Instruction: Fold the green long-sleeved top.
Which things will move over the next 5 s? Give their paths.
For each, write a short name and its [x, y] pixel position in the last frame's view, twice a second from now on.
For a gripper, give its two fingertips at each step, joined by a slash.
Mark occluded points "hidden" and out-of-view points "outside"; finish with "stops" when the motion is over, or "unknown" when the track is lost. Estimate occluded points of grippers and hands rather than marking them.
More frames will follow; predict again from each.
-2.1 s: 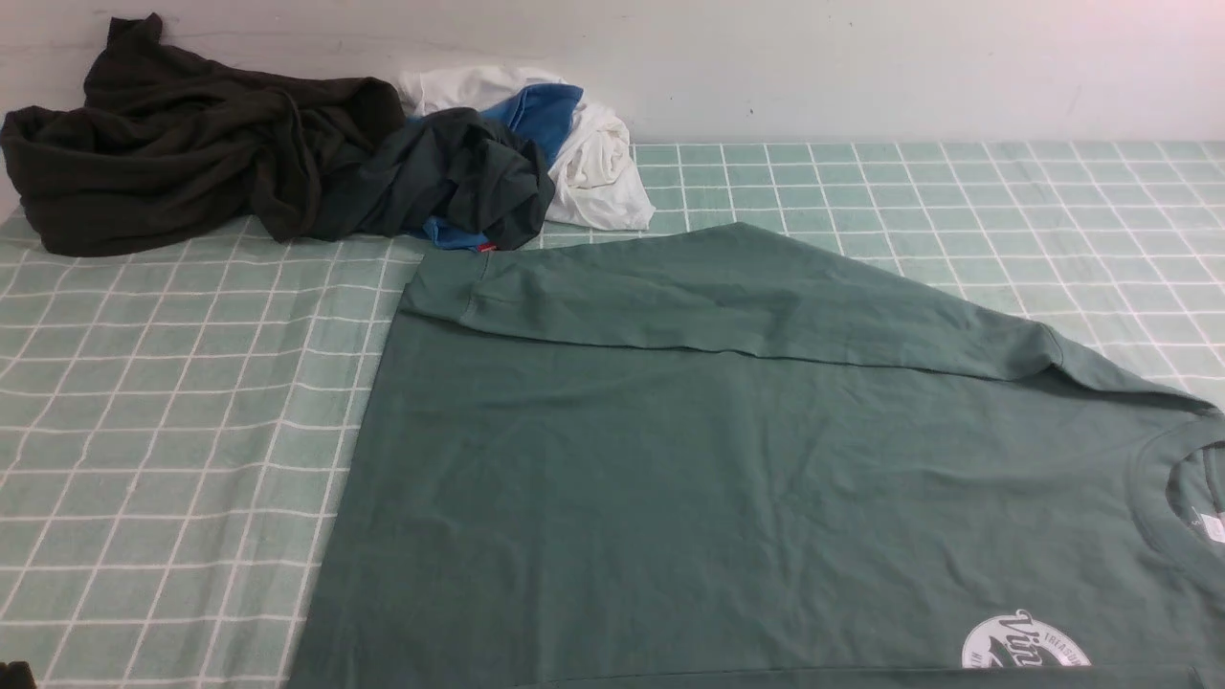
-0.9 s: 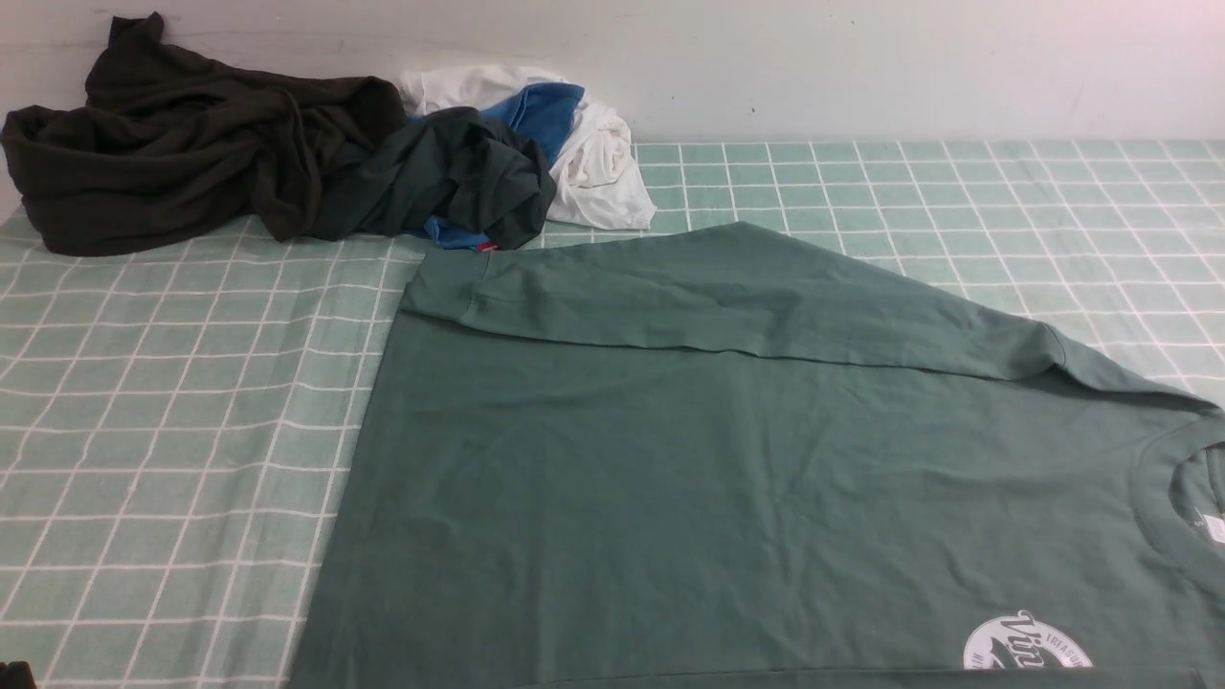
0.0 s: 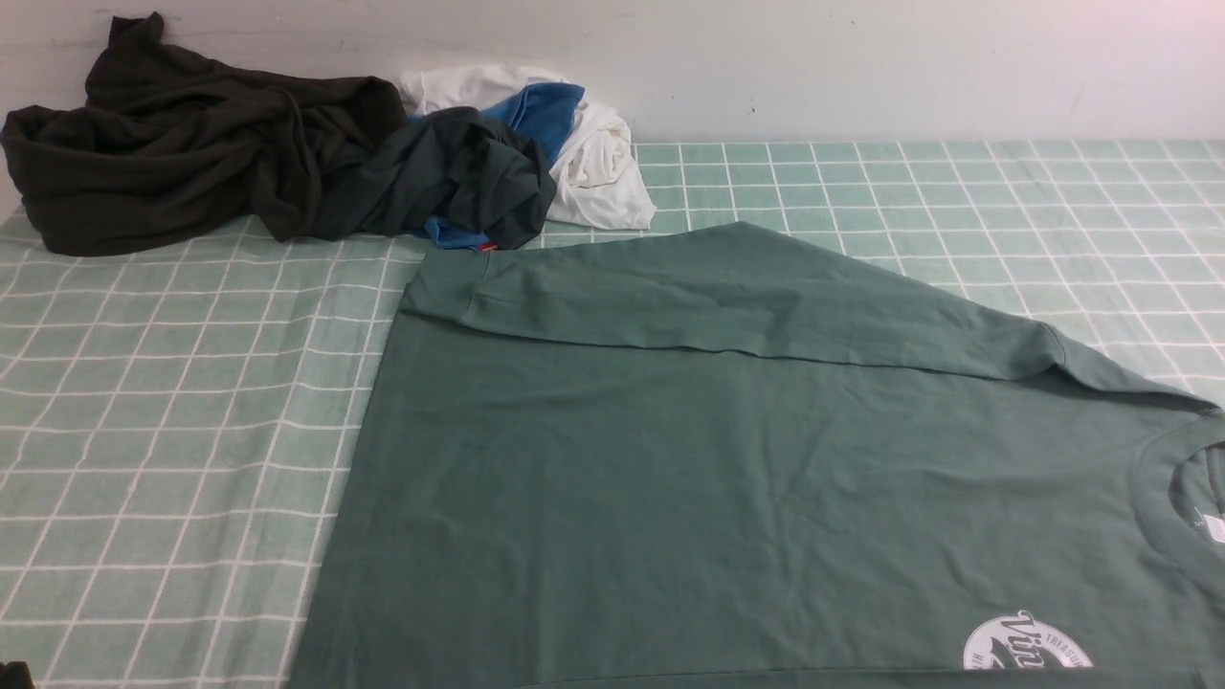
robot's left gripper: [18, 684]/[18, 684] [97, 680]/[97, 680] [113, 652]/[113, 652] [66, 564]/[66, 564] [266, 670]/[284, 687] outside [399, 585]/[402, 589] [453, 381]/[457, 385] [422, 297]/[471, 317] [425, 284]/[472, 294] [425, 265]/[470, 276]
robot's right gripper: outside outside outside outside [1126, 664]/[1126, 664] outside [1155, 672]/[1155, 672] [1206, 631]/[1206, 631] [1185, 604]/[1185, 604] [1143, 595]/[1143, 595] [1142, 597]/[1142, 597]

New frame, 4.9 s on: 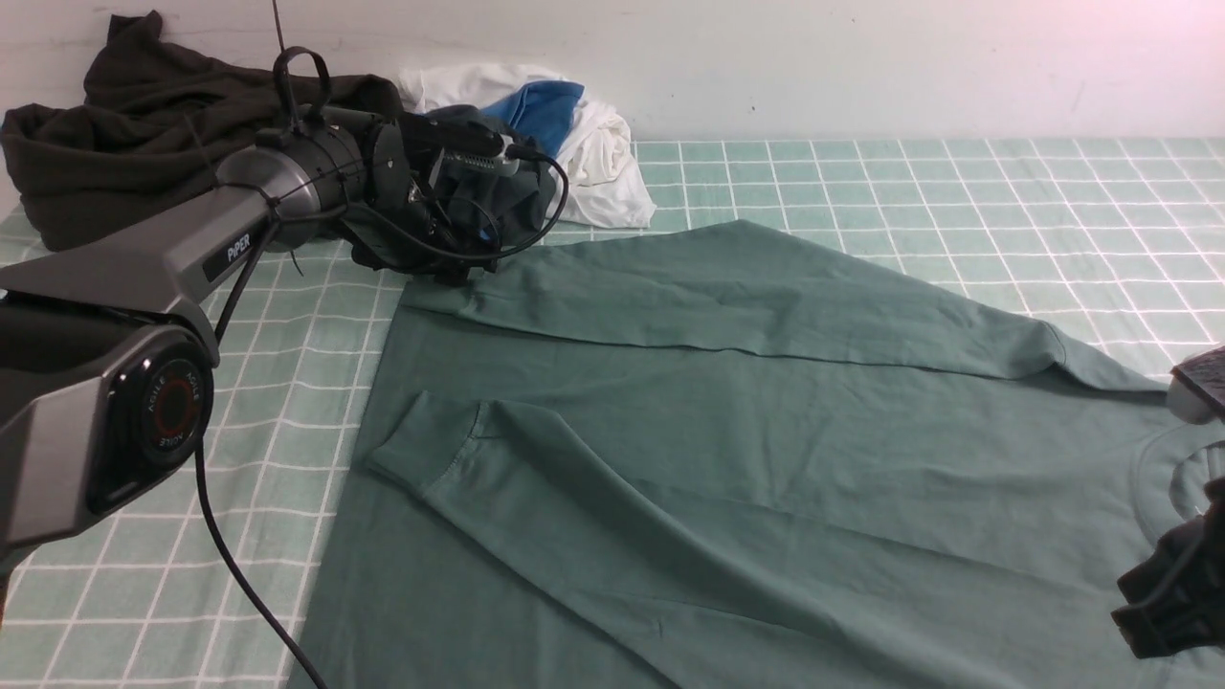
green long-sleeved top: [758, 490] [758, 490] [754, 482] [754, 508] [754, 517] [754, 517] [754, 517] [754, 517] [754, 517] [754, 517] [749, 486]
robot's left gripper: [424, 263]/[469, 276] [453, 272]/[457, 273] [460, 151]/[465, 152] [334, 414]/[341, 416] [286, 662]/outside outside outside outside outside outside [298, 561]/[299, 563]
robot's right gripper: [1142, 597]/[1142, 597] [1141, 597]/[1141, 597] [1127, 590]/[1127, 590] [1106, 653]/[1106, 653] outside outside outside outside outside outside [1013, 500]/[1013, 496]

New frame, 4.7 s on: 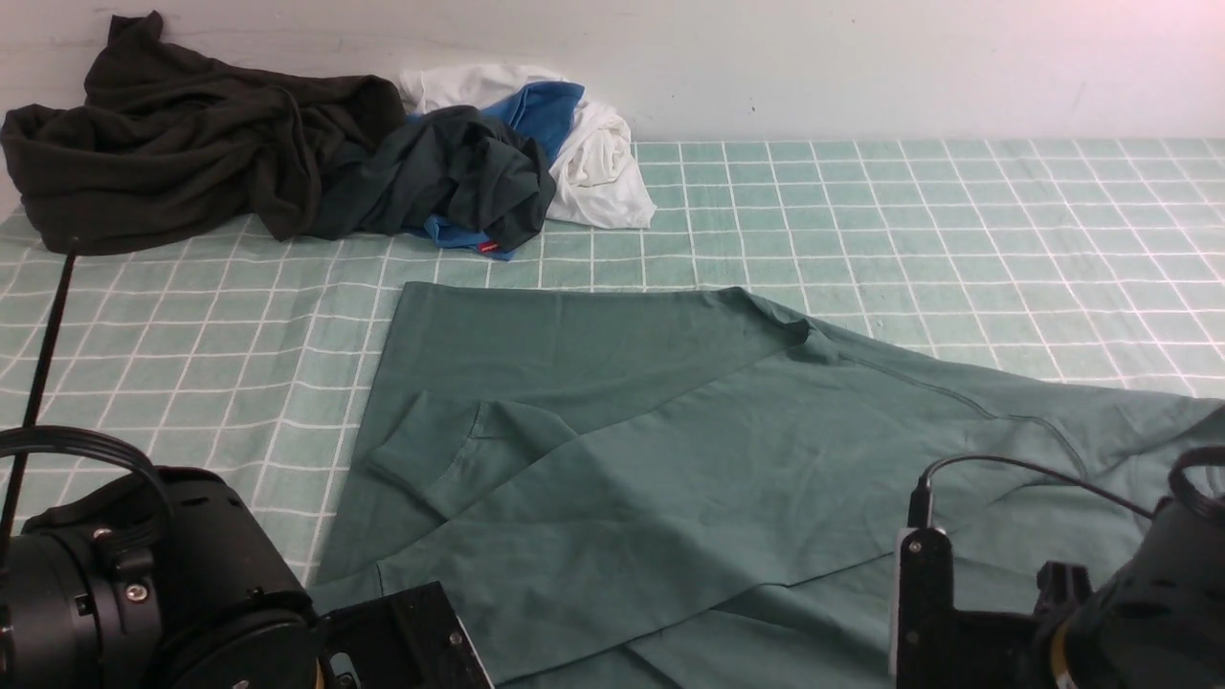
green long-sleeved top: [754, 517] [746, 465] [739, 414] [737, 403] [737, 401] [737, 400] [737, 400] [728, 396] [668, 386] [590, 409] [586, 411]
robot's left gripper: outside [316, 344]/[318, 346] [366, 274]/[381, 287] [347, 255]/[396, 281] [347, 284]/[348, 285] [378, 491]/[378, 491] [380, 491]/[380, 491] [338, 427]/[338, 427] [119, 246]/[119, 247] [10, 448]/[11, 448] outside
robot's right gripper: outside [977, 337]/[978, 333] [874, 277]/[887, 262] [769, 344]/[809, 324] [875, 222]/[923, 211] [1146, 354]/[1206, 351] [1162, 446]/outside outside [754, 194]/[760, 191] [368, 351]/[395, 335] [509, 211]/[551, 181]

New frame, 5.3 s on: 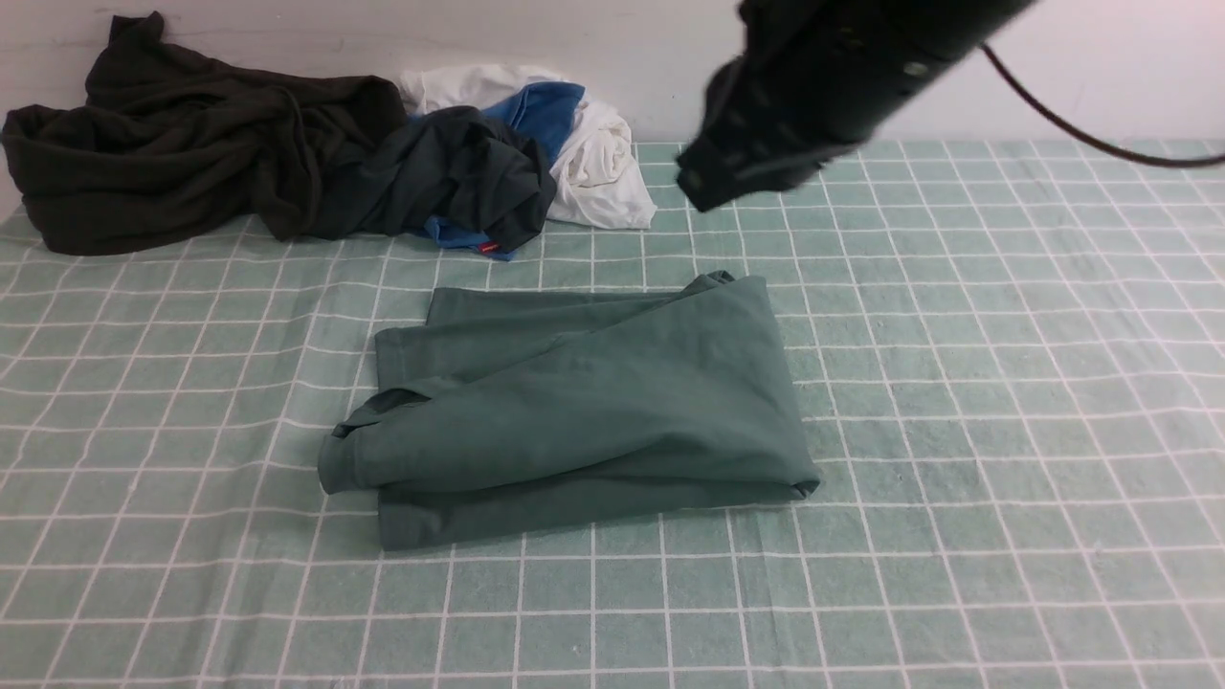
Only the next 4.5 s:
robot's left gripper: outside outside outside outside outside outside outside outside [30, 680]/[30, 680] [33, 684]/[33, 684]
robot's right gripper: [697, 189]/[699, 188] [1085, 224]/[1085, 224] [1214, 358]/[1214, 358] outside outside outside stops

